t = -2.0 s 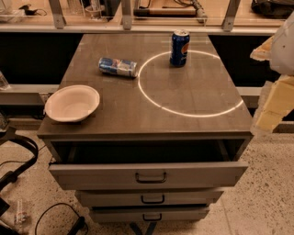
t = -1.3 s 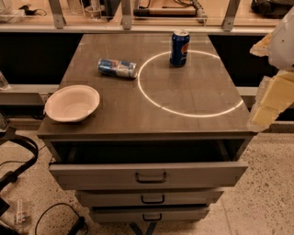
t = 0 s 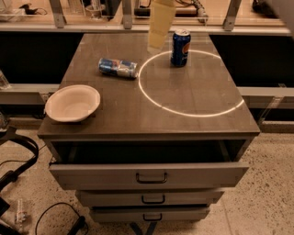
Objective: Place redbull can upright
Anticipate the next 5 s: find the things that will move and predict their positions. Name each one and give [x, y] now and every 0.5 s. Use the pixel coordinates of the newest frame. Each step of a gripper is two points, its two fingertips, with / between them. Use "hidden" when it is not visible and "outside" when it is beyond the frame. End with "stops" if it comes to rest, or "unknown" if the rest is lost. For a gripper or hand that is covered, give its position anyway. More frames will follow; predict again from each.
robot gripper with yellow fingers: [154, 51]/[158, 8] [136, 47]/[141, 10] [122, 54]/[129, 19] [106, 65]/[115, 32] [102, 76]/[111, 42] [100, 84]/[110, 50] [101, 87]/[111, 54] [105, 84]/[113, 58] [107, 80]/[112, 66] [109, 77]/[113, 64] [108, 73]/[112, 60]

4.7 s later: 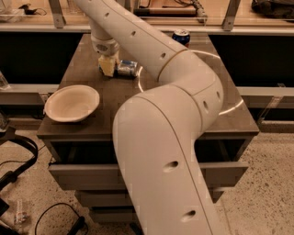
blue and silver Red Bull can: [118, 67] [117, 63] [120, 55] [124, 50] [126, 56] [126, 50] [125, 43] [124, 40] [123, 41] [120, 45] [119, 51]
robot gripper with yellow fingers: [109, 76]/[113, 63] [108, 72]/[112, 58] [108, 62]/[113, 48] [110, 55]/[116, 40] [111, 57]/[117, 43] [112, 48]/[117, 36] [113, 40]/[117, 30] [113, 35]/[117, 27] [113, 36]/[116, 29] [109, 40]/[113, 32] [108, 47]/[112, 38]

